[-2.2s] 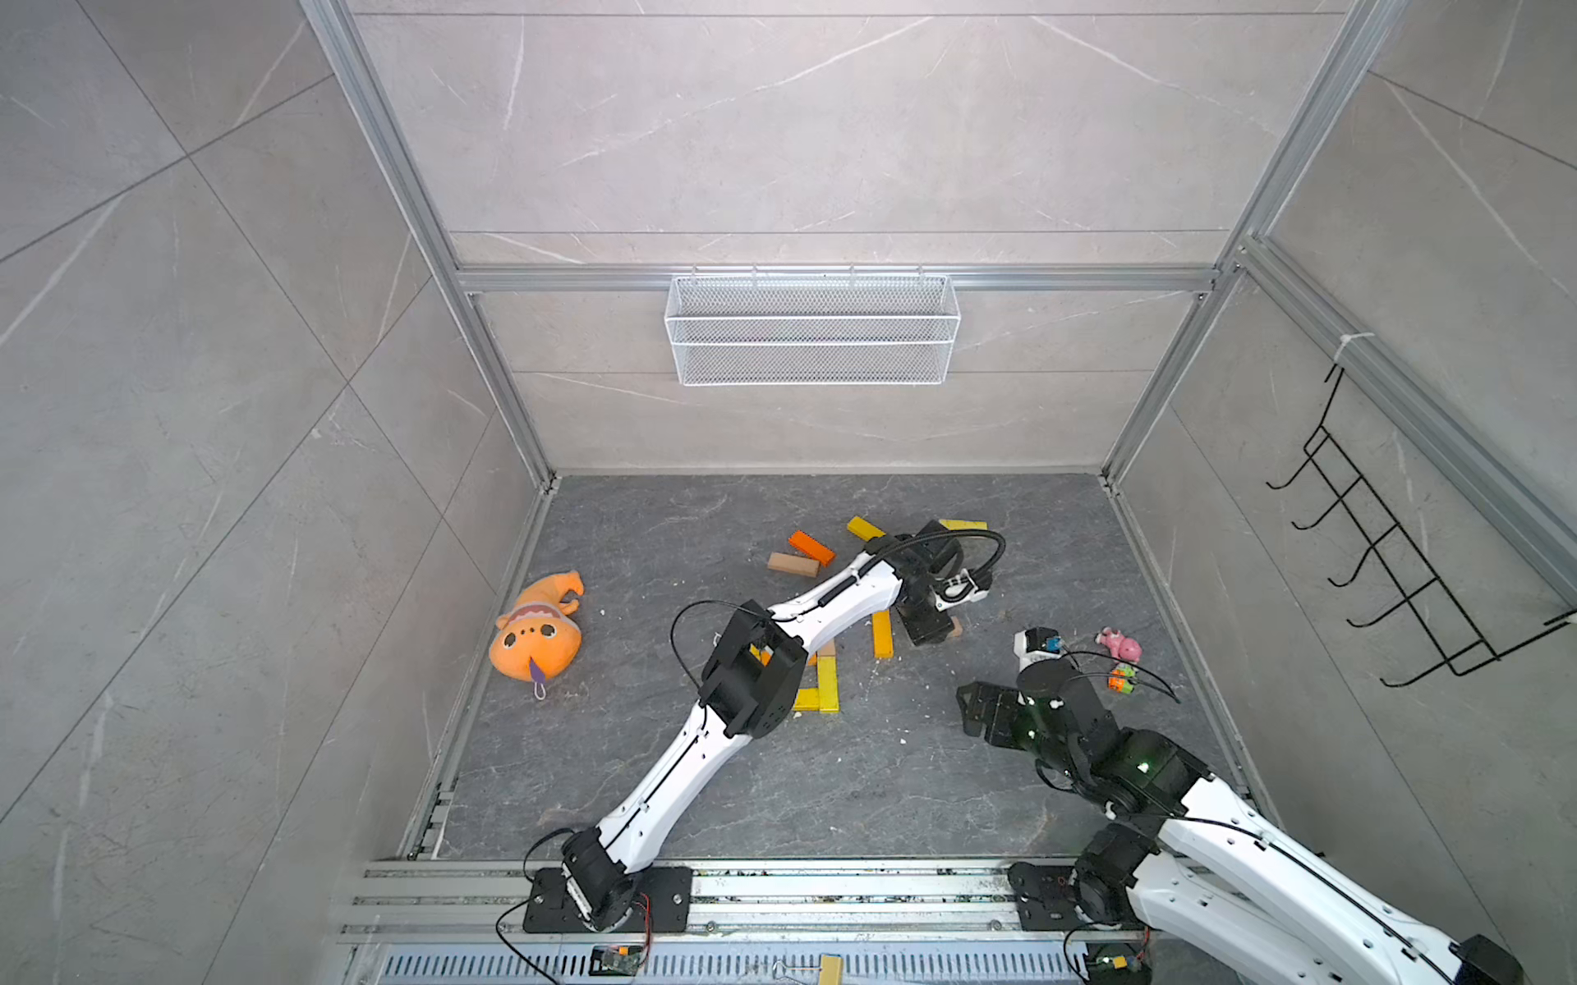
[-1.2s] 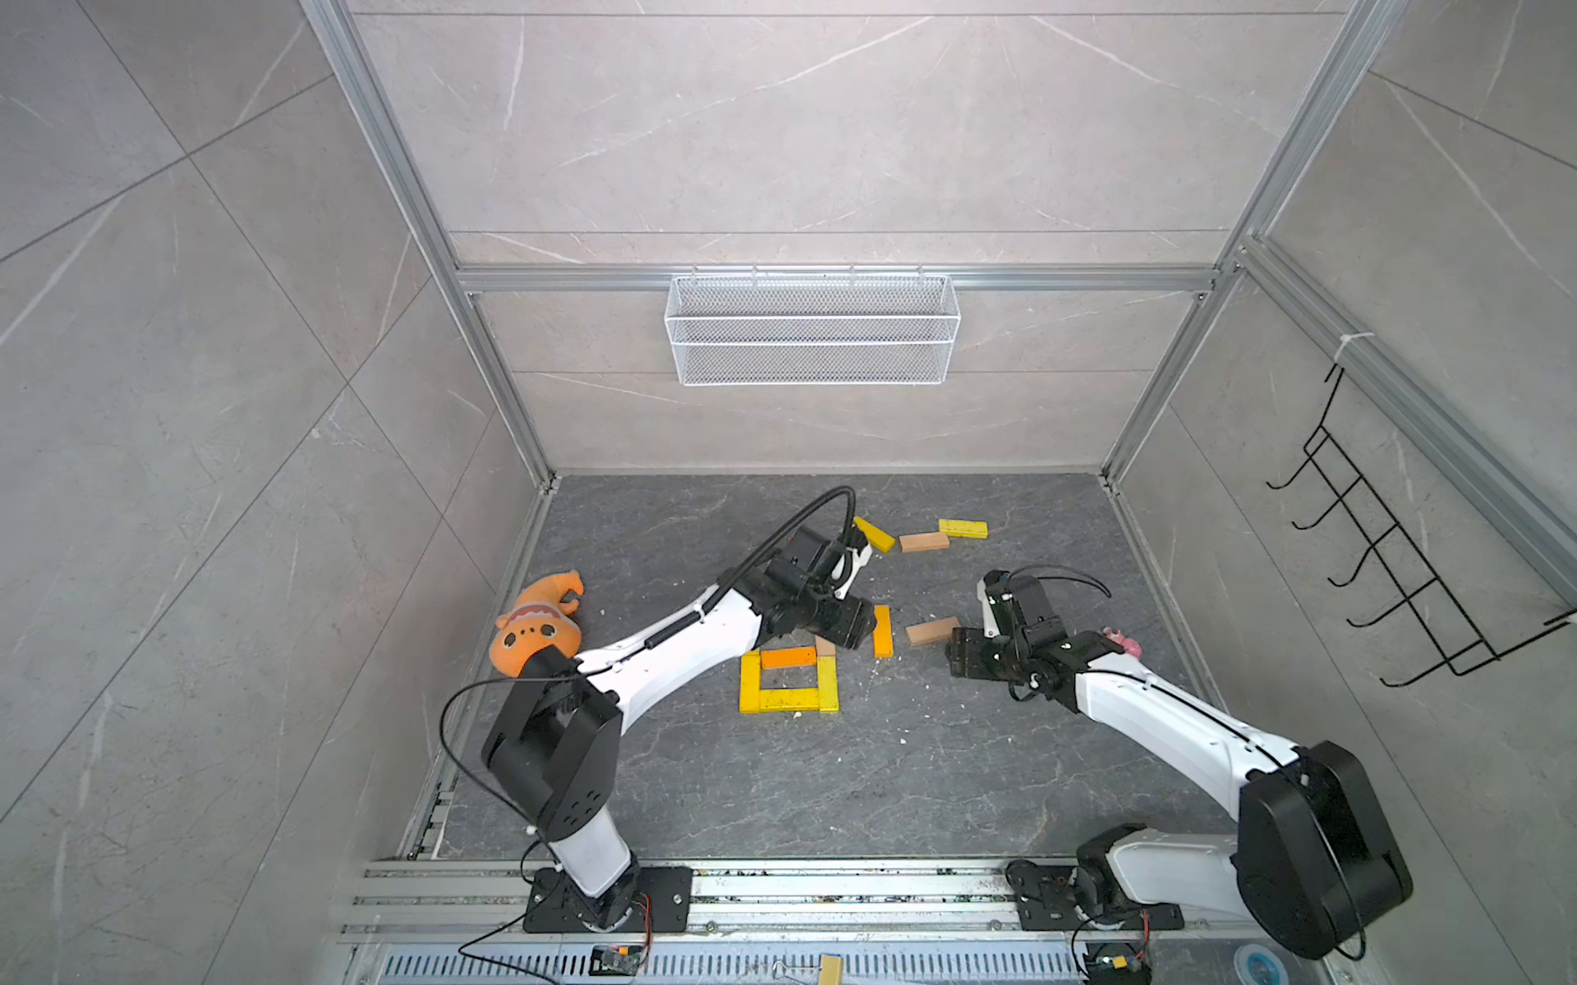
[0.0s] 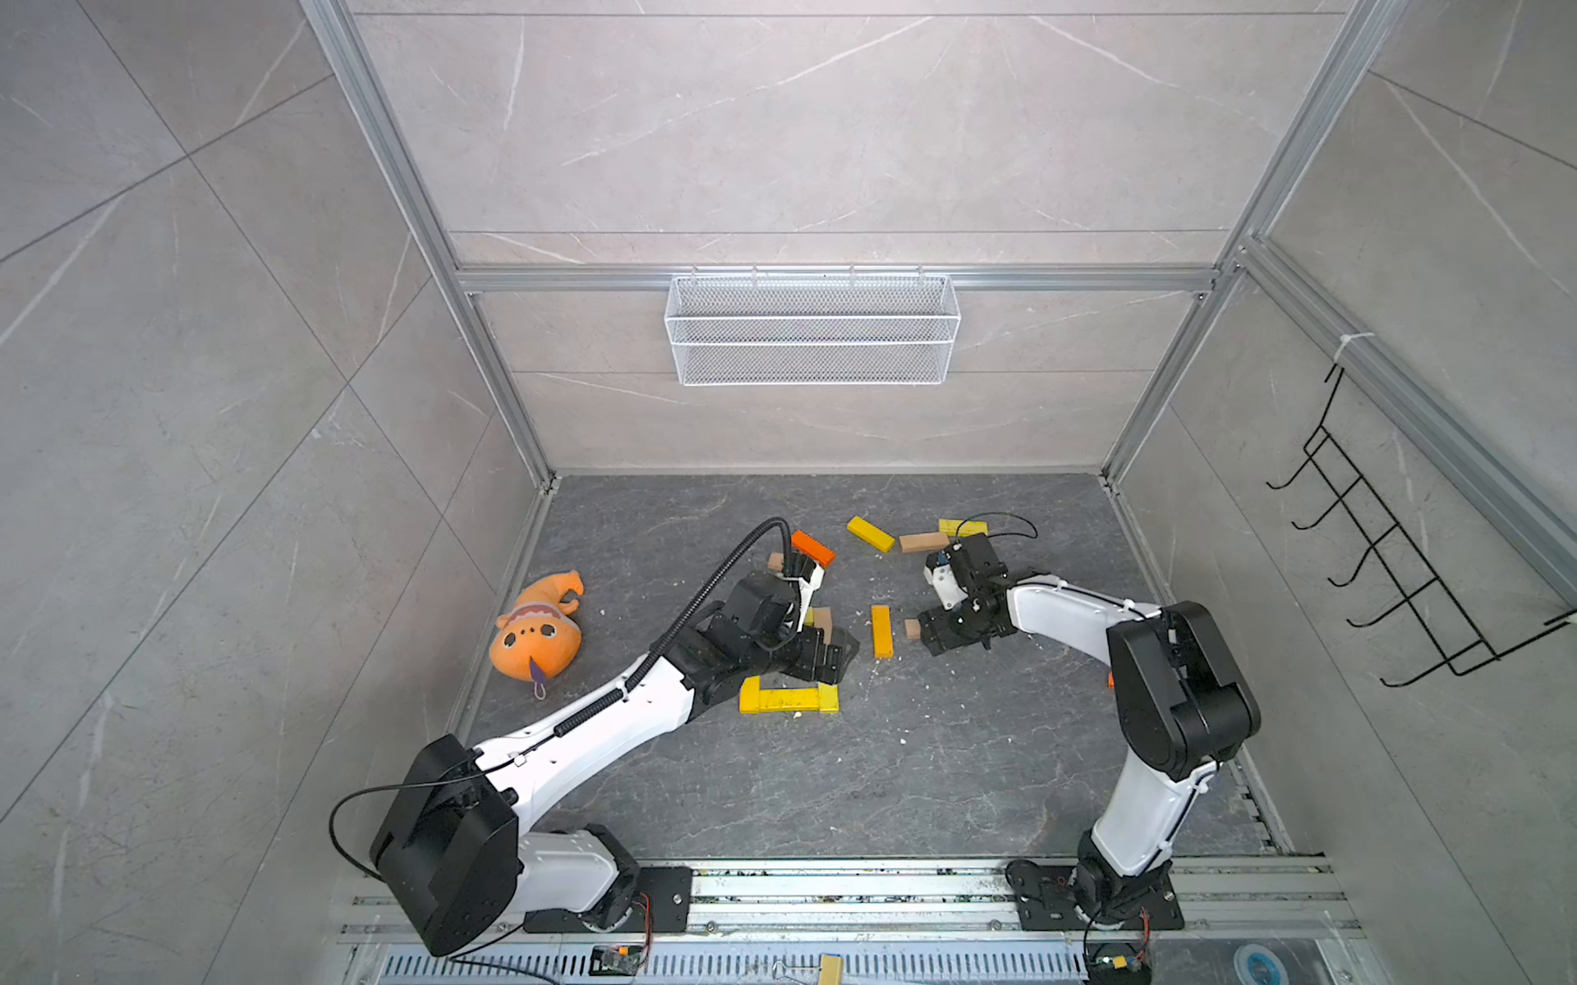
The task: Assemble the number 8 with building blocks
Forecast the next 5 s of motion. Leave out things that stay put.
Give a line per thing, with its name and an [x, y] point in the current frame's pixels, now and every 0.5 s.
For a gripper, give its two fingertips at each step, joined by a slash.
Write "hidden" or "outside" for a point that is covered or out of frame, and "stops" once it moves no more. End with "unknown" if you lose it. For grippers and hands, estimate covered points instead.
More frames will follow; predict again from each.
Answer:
robot's left gripper: [800, 631]/[856, 646] [798, 636]/[854, 650] [798, 636]/[854, 650] [798, 636]/[854, 650] [798, 636]/[854, 650] [798, 636]/[854, 650] [780, 598]/[835, 601] [761, 552]/[808, 549] [751, 546]/[794, 544] [758, 560]/[800, 555] [774, 555]/[811, 551]

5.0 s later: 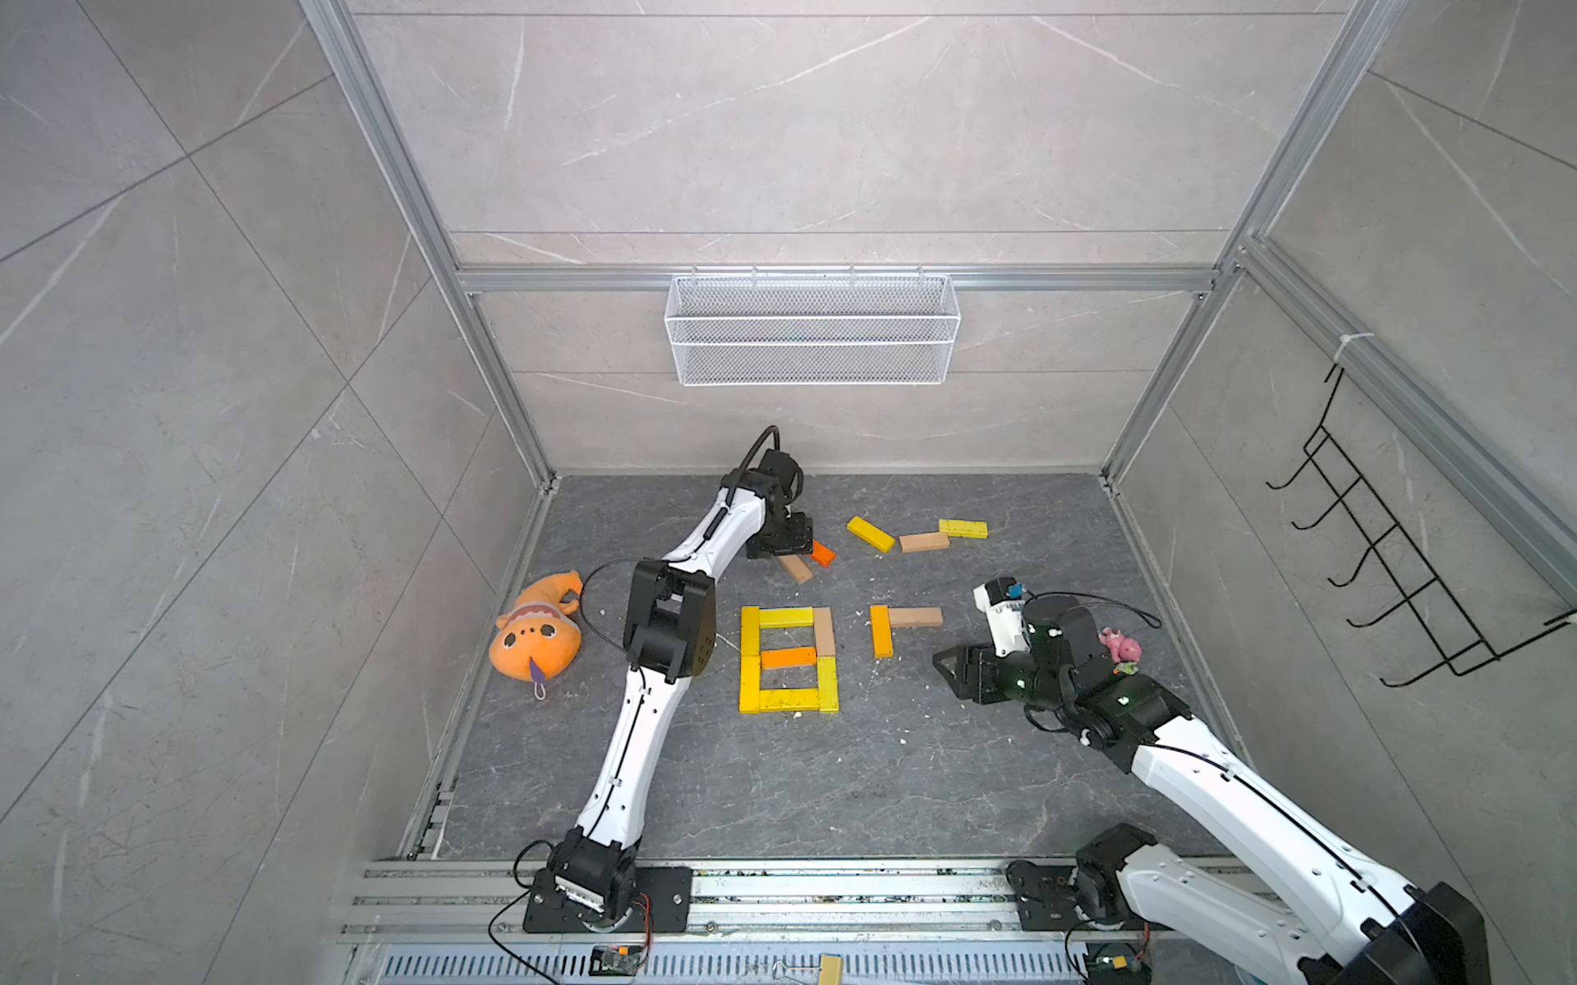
tan wooden block: [793, 566] [791, 571] [791, 571] [788, 571] hidden hidden [941, 689] hidden [947, 689] stops
robot's left gripper: [774, 555]/[811, 551] [790, 556]/[816, 556] [786, 568]/[809, 571] [783, 572]/[799, 576] [798, 576]/[814, 582] [886, 649]/[904, 657] [930, 690]/[949, 695] [923, 697]/[954, 705] [886, 674]/[917, 685] [823, 662]/[879, 677] [821, 655]/[877, 671]
robot's right gripper: [934, 660]/[967, 656] [932, 665]/[966, 662] [928, 669]/[962, 665] [929, 669]/[963, 665] [948, 666]/[982, 668] [999, 680]/[1037, 692] [1010, 689]/[1049, 703] [1002, 697]/[1036, 708] [966, 692]/[1000, 701] [935, 696]/[970, 701] [930, 689]/[959, 692]

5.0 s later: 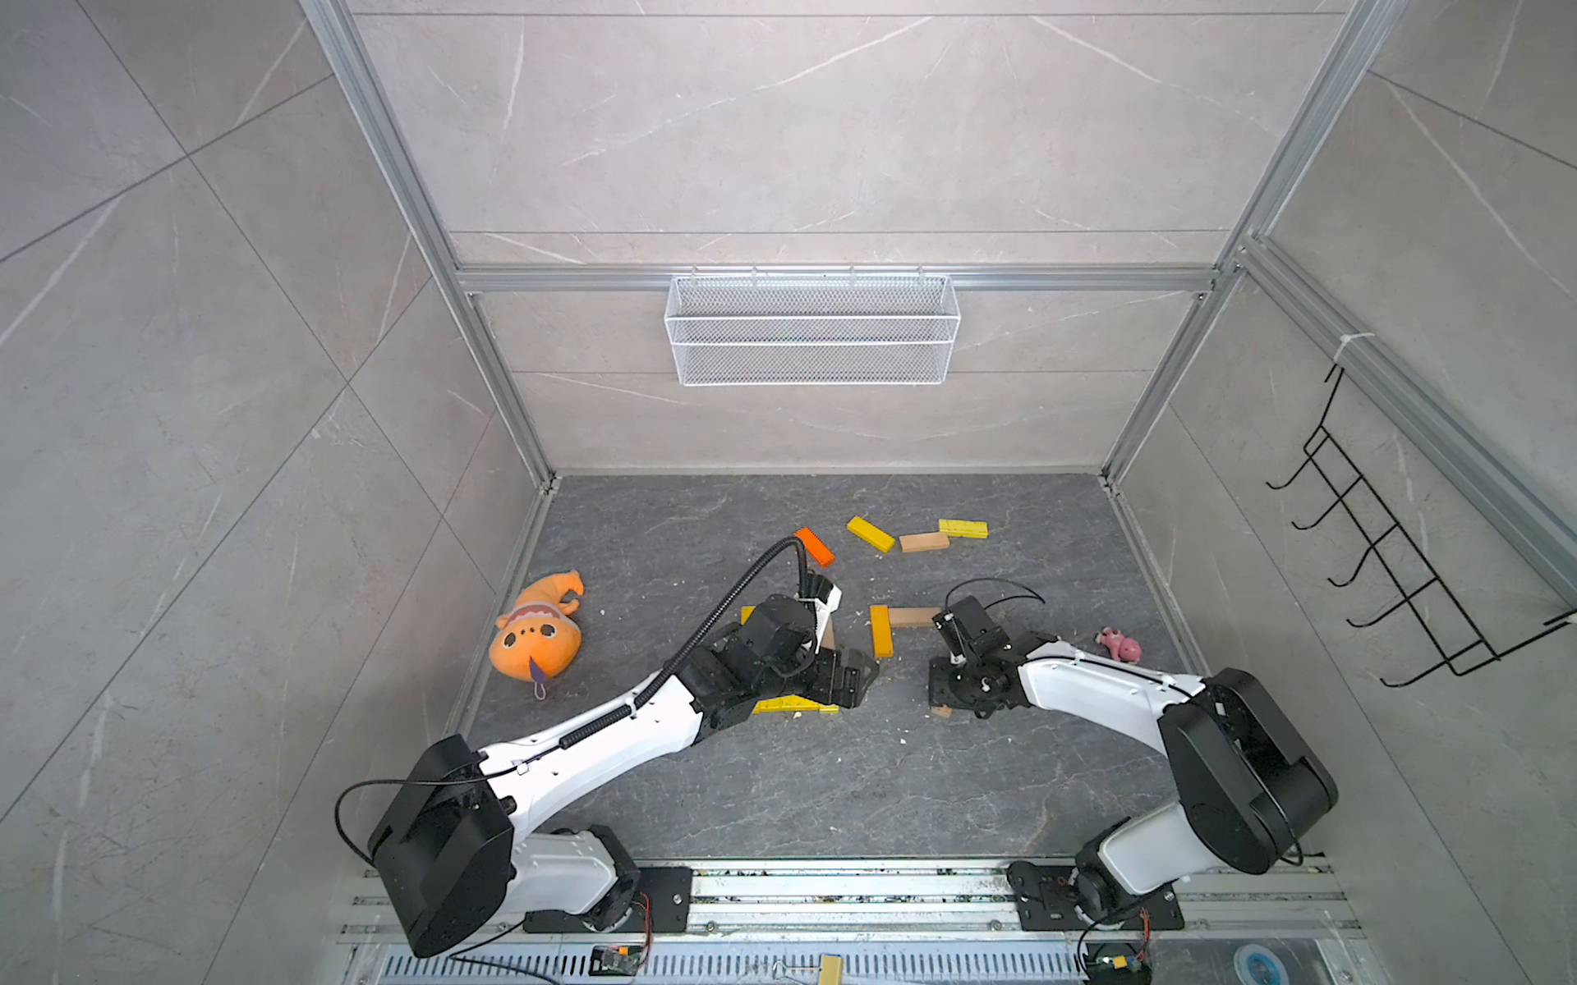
tan wooden block: [944, 689] [957, 685] [966, 659] [968, 653] [968, 653] hidden hidden hidden [954, 630] stops
robot's right gripper: [930, 689]/[960, 693] [947, 683]/[965, 684] [949, 648]/[966, 648] [954, 649]/[973, 649] [956, 656]/[981, 655] [960, 664]/[984, 663] [959, 661]/[978, 660] [953, 649]/[970, 649] [947, 645]/[964, 645] stops

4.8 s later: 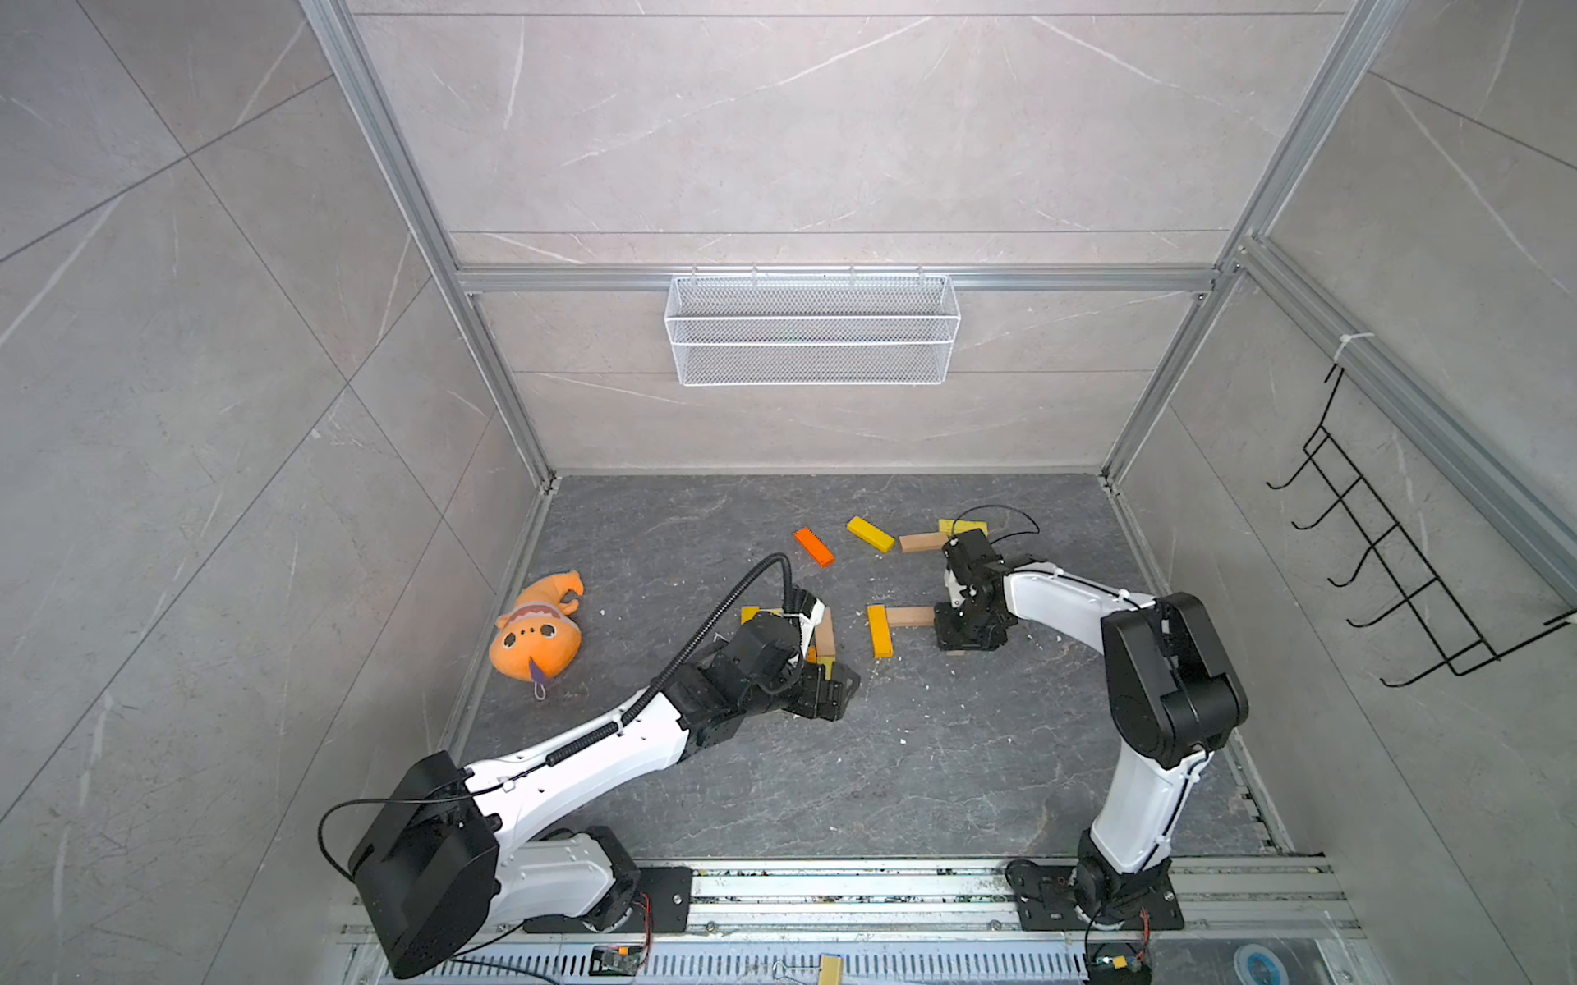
robot's left gripper: [804, 666]/[858, 680] [796, 608]/[850, 610] [796, 554]/[842, 552] [793, 558]/[832, 550] [795, 553]/[829, 542] [800, 552]/[820, 547] [796, 553]/[812, 552] [784, 566]/[801, 567] [809, 577]/[827, 581] [881, 651]/[897, 662] [905, 680]/[919, 692]
robot's right gripper: [939, 644]/[964, 644] [950, 632]/[981, 633] [951, 659]/[981, 660] [947, 663]/[976, 663] [942, 665]/[971, 665] [942, 672]/[972, 672] [942, 673]/[972, 672] [944, 672]/[974, 672] [952, 677]/[982, 677] [969, 685]/[999, 689] [975, 693]/[1005, 697]

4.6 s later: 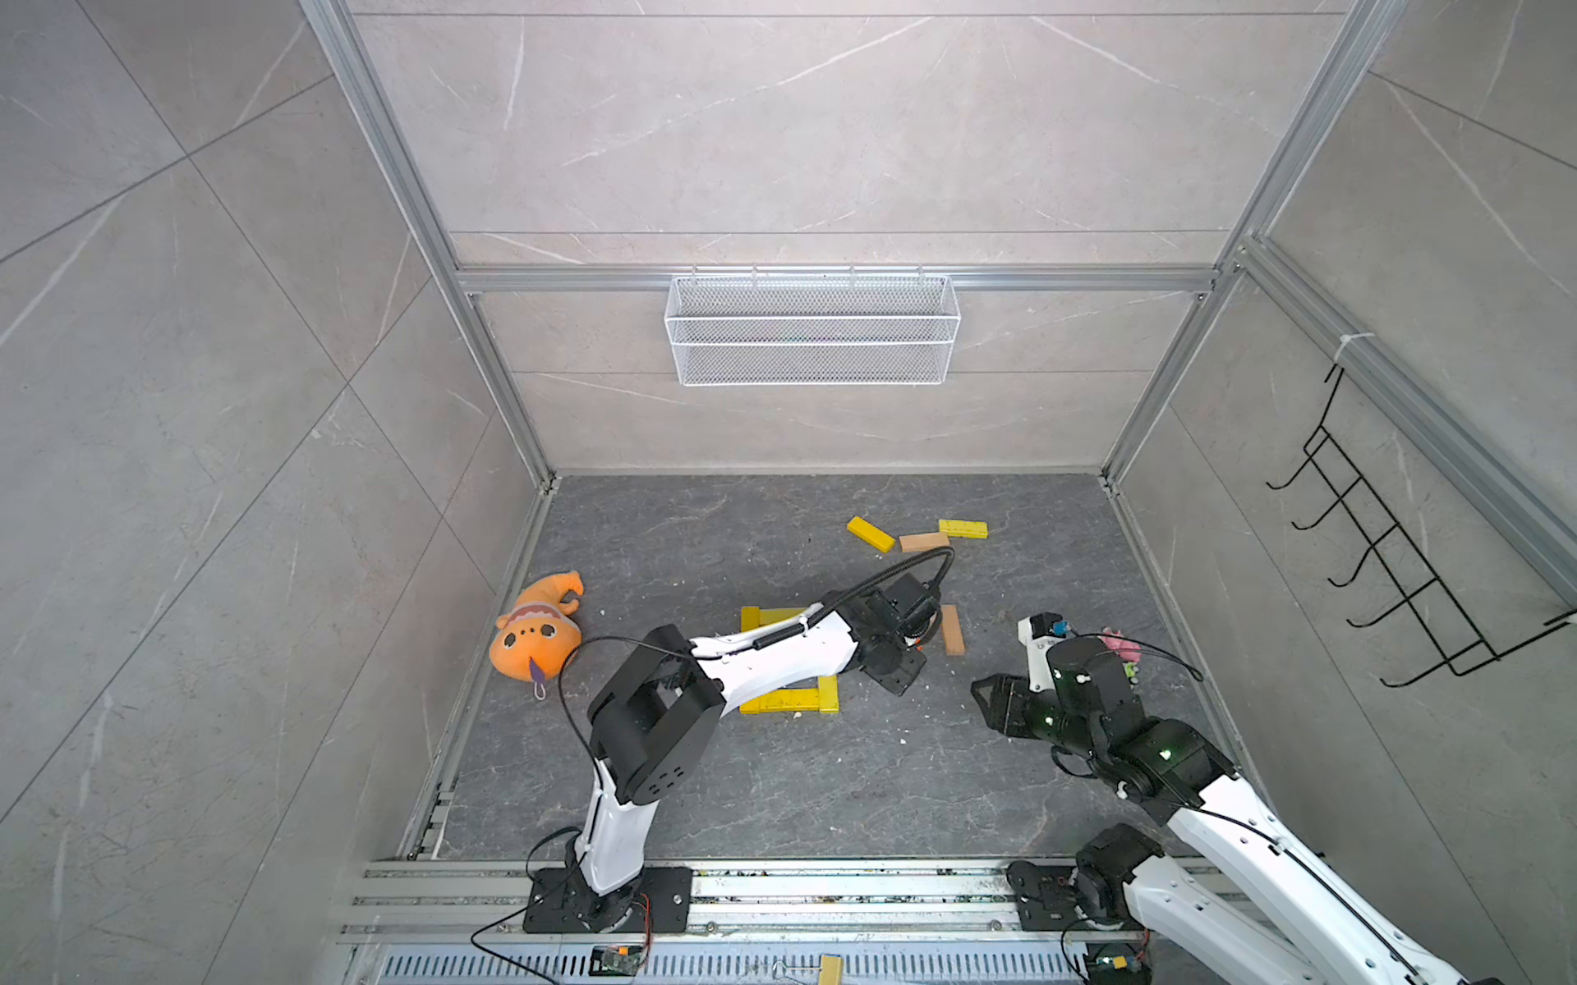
robot's left gripper: [887, 658]/[902, 670] [910, 683]/[924, 696] [908, 683]/[931, 706] [885, 674]/[912, 695] [854, 664]/[877, 672] [845, 655]/[868, 660] [862, 680]/[888, 684] [885, 690]/[911, 690] [896, 695]/[920, 694] [905, 692]/[923, 691] [892, 681]/[910, 679]
robot's right gripper: [972, 688]/[1002, 692] [974, 694]/[1005, 698] [974, 697]/[1005, 701] [943, 703]/[973, 709] [915, 717]/[931, 719] [907, 709]/[915, 710] [925, 679]/[940, 681] [947, 691]/[963, 694] [942, 700]/[958, 703] [930, 694]/[945, 698] [924, 684]/[937, 688]

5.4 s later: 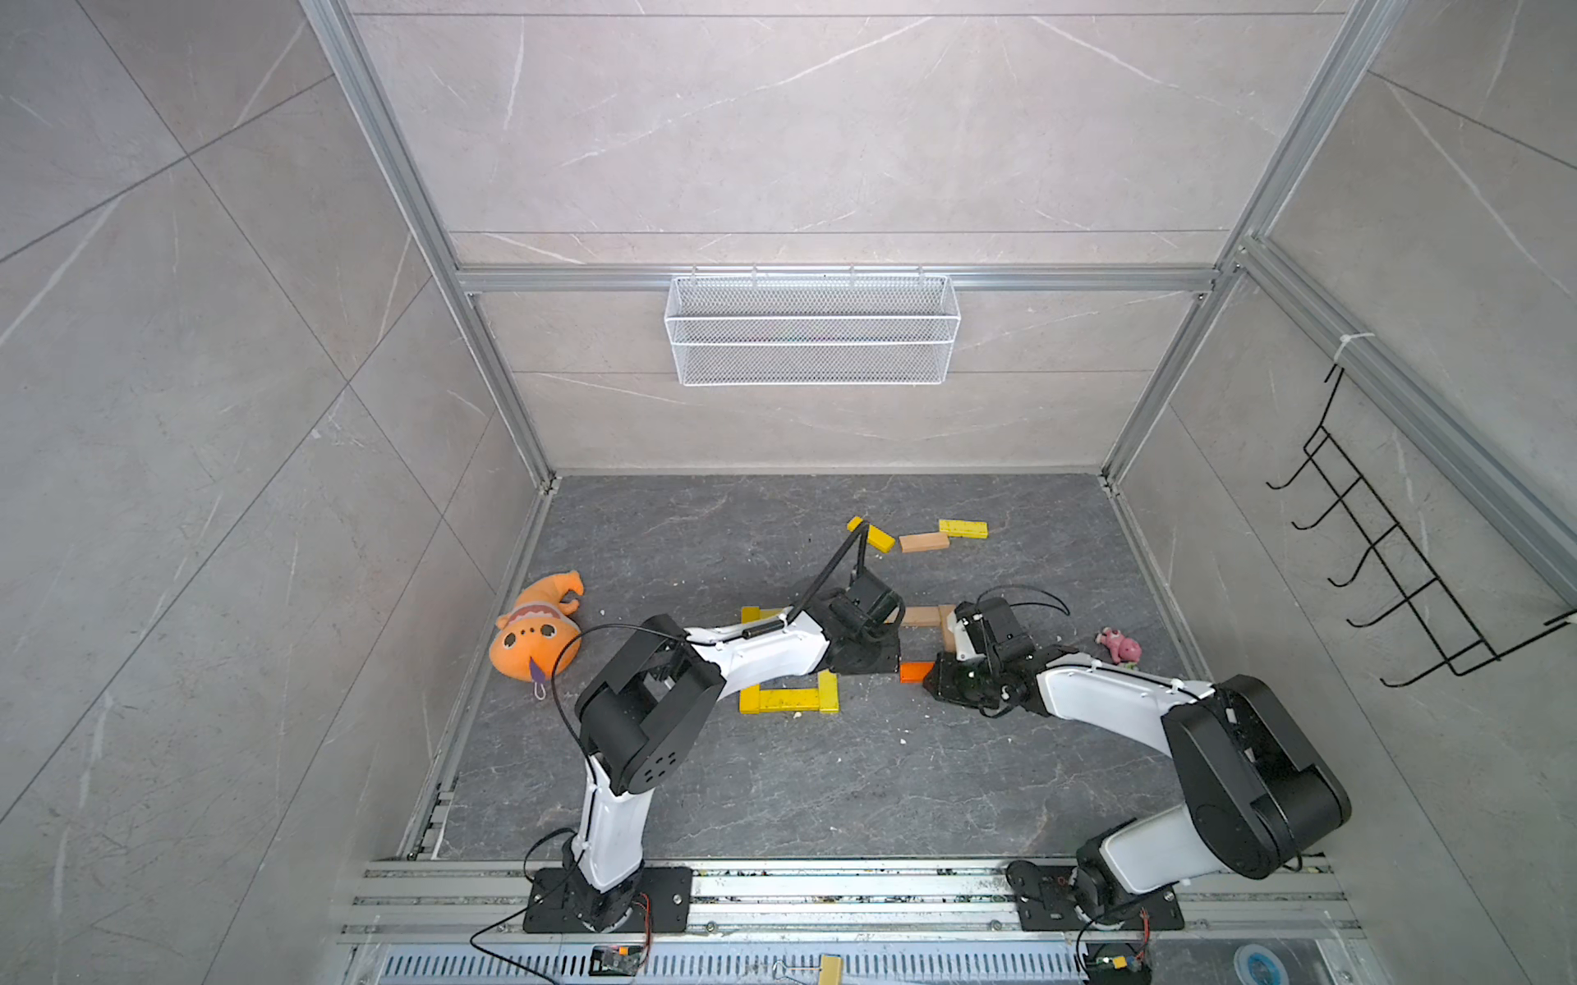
robot's right gripper: [923, 684]/[937, 687] [924, 684]/[938, 687] [926, 687]/[939, 690] [926, 688]/[939, 691] [927, 687]/[940, 690] [948, 683]/[968, 687] [934, 679]/[962, 682] [928, 677]/[956, 678] [923, 674]/[950, 674] [923, 670]/[950, 670] [928, 685]/[949, 686]

